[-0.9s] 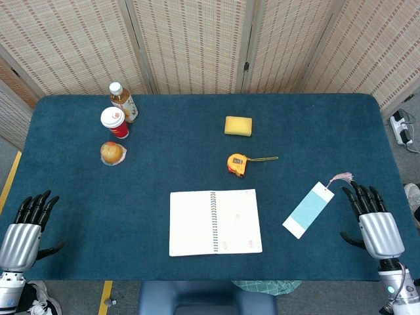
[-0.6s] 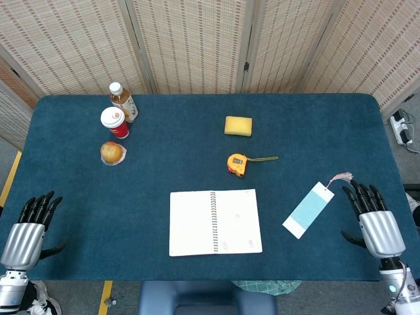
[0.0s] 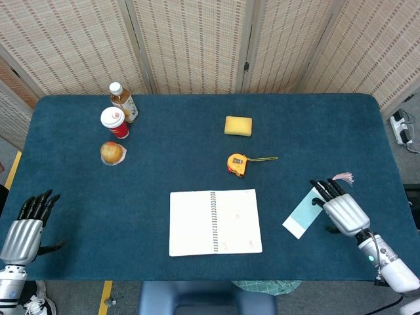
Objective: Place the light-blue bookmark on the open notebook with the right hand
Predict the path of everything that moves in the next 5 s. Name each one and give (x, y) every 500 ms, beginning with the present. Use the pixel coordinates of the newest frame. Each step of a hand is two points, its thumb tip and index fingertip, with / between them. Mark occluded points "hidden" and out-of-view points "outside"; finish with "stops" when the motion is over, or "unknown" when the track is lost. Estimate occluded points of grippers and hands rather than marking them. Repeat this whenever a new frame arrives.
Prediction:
light-blue bookmark with pink tassel: (308, 210) (308, 210) (308, 210) (308, 210) (311, 211) (292, 201) (257, 203) (233, 214) (232, 221) stops
left robot hand: (64, 242)/(60, 195) (64, 240)/(58, 194) (62, 240)/(56, 193) (62, 240)/(56, 194) (62, 240)/(56, 194) (62, 241)/(55, 194) (61, 241)/(53, 194) (59, 240)/(51, 193) (59, 240)/(51, 194) (57, 239)/(48, 192) (57, 238)/(47, 192)
right robot hand: (326, 228)/(312, 202) (315, 226)/(301, 205) (310, 226)/(296, 205) (308, 224)/(295, 205) (308, 224)/(297, 207) (291, 213)/(278, 199) (255, 213)/(243, 205) (232, 223)/(221, 219) (231, 230)/(219, 228) (230, 230)/(219, 228) (229, 231)/(214, 228)

